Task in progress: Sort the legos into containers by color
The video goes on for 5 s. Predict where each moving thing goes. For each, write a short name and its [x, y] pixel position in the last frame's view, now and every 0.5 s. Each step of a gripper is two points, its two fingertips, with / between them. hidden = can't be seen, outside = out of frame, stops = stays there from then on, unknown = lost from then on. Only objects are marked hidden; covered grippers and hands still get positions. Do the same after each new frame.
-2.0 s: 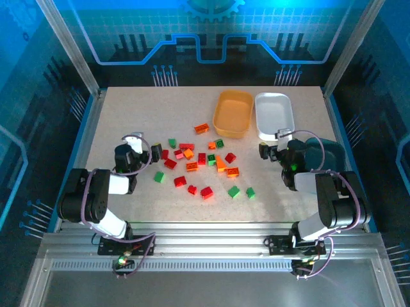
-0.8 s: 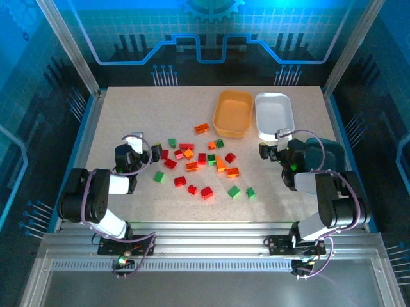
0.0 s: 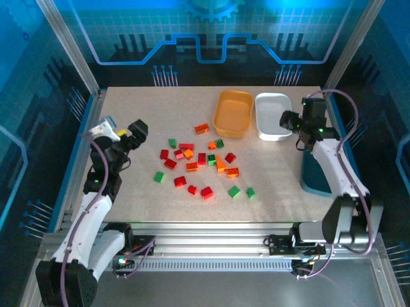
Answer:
dark teal container: [324, 166] [324, 166] [322, 168] [287, 144] [252, 120] [217, 97] [210, 98] [208, 102] [206, 109] [203, 115] [202, 114]
orange container: [233, 114] [233, 114] [233, 114] [233, 114] [233, 114] [233, 114] [238, 115] [243, 115] stops
green lego brick: [219, 143] [219, 143] [219, 143] [219, 143] [219, 143] [219, 143] [219, 143] [219, 143] [221, 146] [223, 151] [223, 151]
robot's left gripper: [125, 130]/[141, 120] [144, 147]/[156, 136] [147, 149]/[159, 138] [146, 144]/[158, 132] [145, 137]/[158, 125] [145, 138]/[157, 126] [148, 142]/[159, 130] [149, 142]/[160, 130] [151, 144]/[162, 132] [161, 133]/[173, 122] [181, 125]/[193, 118]
robot's right gripper: [287, 118]/[303, 123] [296, 151]/[311, 158] [300, 159]/[302, 161] [298, 152]/[300, 152] [248, 118]/[249, 118] [197, 99]/[199, 99] [182, 93]/[183, 93] [188, 101]/[189, 101] [185, 106]/[192, 106] [182, 108]/[193, 108] [219, 104]/[234, 105]

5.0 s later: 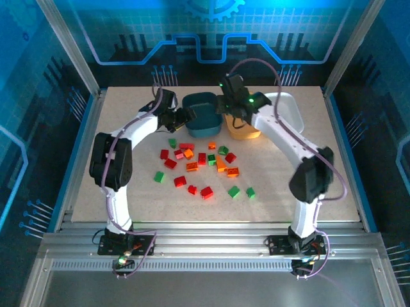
dark teal container: [202, 114] [204, 114] [207, 104] [199, 100] [200, 103] [204, 111] stops
robot's left gripper: [181, 125]/[193, 118] [187, 125]/[193, 123] [189, 115]/[190, 115] [182, 108]/[183, 108] [182, 112]/[183, 112] [187, 120]/[188, 120] [176, 118]/[195, 115] [167, 155]/[184, 145] [166, 167]/[181, 156] [171, 165]/[186, 155] [203, 166]/[219, 158]
robot's right gripper: [220, 105]/[235, 105] [234, 127]/[248, 127] [241, 126]/[254, 127] [272, 121]/[284, 124] [268, 120]/[279, 122] [259, 118]/[269, 120] [259, 116]/[271, 118] [247, 189]/[261, 187] [249, 195]/[258, 193] [252, 175]/[257, 174] [271, 123]/[275, 124]

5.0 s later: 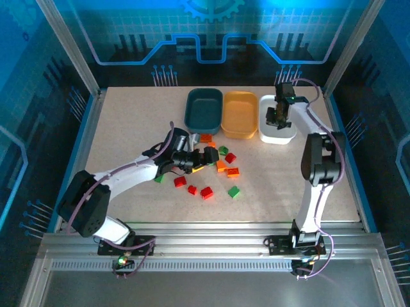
orange lego brick: [233, 172] [233, 172] [233, 172] [233, 172] hidden hidden hidden [239, 121] stops
small red lego brick: [192, 189] [192, 189] [192, 189] [192, 189] [192, 189] [192, 189] [191, 190] [191, 191] [173, 191] stops
robot's left gripper: [203, 166]/[219, 159] [207, 164]/[222, 157] [168, 170]/[183, 158] [166, 175]/[180, 162] [173, 174]/[190, 166] [196, 181]/[215, 189] [198, 185]/[213, 197] [201, 188]/[213, 199] [204, 191]/[208, 196] [203, 128]/[209, 129] [202, 112]/[207, 112]
robot's right gripper: [271, 123]/[275, 124] [271, 121]/[282, 123] [229, 168]/[247, 164] [229, 175]/[241, 173] [239, 159]/[248, 157] [235, 119]/[245, 118] [236, 121]/[250, 120] [247, 138]/[263, 138] [253, 149]/[269, 149] [262, 154]/[280, 155] [262, 153]/[279, 155]

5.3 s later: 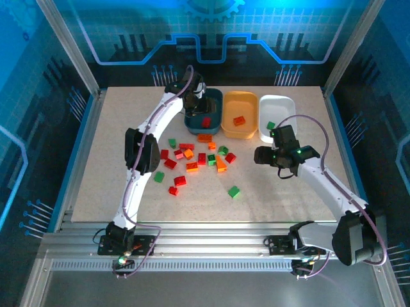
green lego brick: [234, 191] [234, 191] [234, 191] [236, 190] hidden [275, 118] [274, 121] [274, 121] hidden hidden [274, 121]
robot's left gripper: [199, 112]/[212, 111] [187, 113]/[207, 109] [167, 165]/[183, 155] [159, 169]/[175, 161] [161, 173]/[177, 164] [165, 167]/[183, 158] [162, 172]/[180, 163] [165, 185]/[183, 182] [171, 189]/[184, 191] [174, 189]/[181, 190] [187, 149]/[194, 150]
robot's right gripper: [259, 156]/[276, 158] [236, 172]/[254, 167] [228, 195]/[242, 187] [234, 187]/[242, 183] [258, 130]/[267, 130] [273, 116]/[282, 119] [267, 124]/[281, 127] [233, 161]/[246, 159] [250, 153]/[264, 153] [248, 154]/[262, 155] [243, 153]/[256, 153]

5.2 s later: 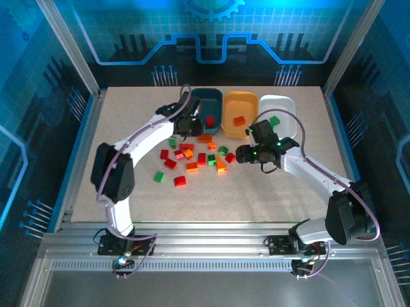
orange stepped lego brick: [220, 164] [220, 164] [220, 164] hidden hidden [218, 160] [217, 159] [218, 161] hidden hidden [249, 123]
robot's left gripper: [193, 131]/[199, 131] [196, 114]/[204, 113] [190, 111]/[207, 108] [159, 168]/[177, 161] [158, 165]/[177, 158] [158, 165]/[177, 158] [159, 164]/[177, 157] [160, 164]/[178, 157] [160, 165]/[179, 157] [169, 175]/[188, 167] [170, 178]/[189, 171]
robot's right gripper: [240, 156]/[252, 155] [244, 162]/[257, 162] [227, 168]/[240, 166] [215, 169]/[227, 166] [218, 165]/[228, 162] [213, 159]/[223, 154] [218, 169]/[228, 164] [215, 163]/[225, 158] [221, 154]/[227, 152] [246, 118]/[253, 117] [242, 123]/[256, 122]

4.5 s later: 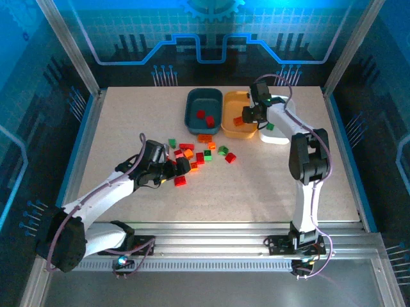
red lego brick: [180, 182] [180, 182] [181, 182] [182, 182] hidden hidden hidden [199, 120] stops
robot's left gripper: [169, 175]/[188, 167] [169, 178]/[189, 171] [174, 181]/[192, 177] [175, 182]/[189, 180] [179, 180]/[189, 180] [195, 142]/[204, 142] [200, 115]/[209, 114] [196, 111]/[215, 109] [182, 101]/[203, 99] [155, 156]/[174, 150] [152, 177]/[169, 165]
robot's right gripper: [246, 118]/[253, 117] [242, 123]/[256, 122] [253, 166]/[268, 165] [254, 162]/[269, 162] [254, 162]/[269, 162] [255, 162]/[269, 161] [254, 165]/[269, 165] [255, 165]/[270, 165] [257, 158]/[279, 159] [253, 153]/[269, 156] [226, 152]/[243, 150]

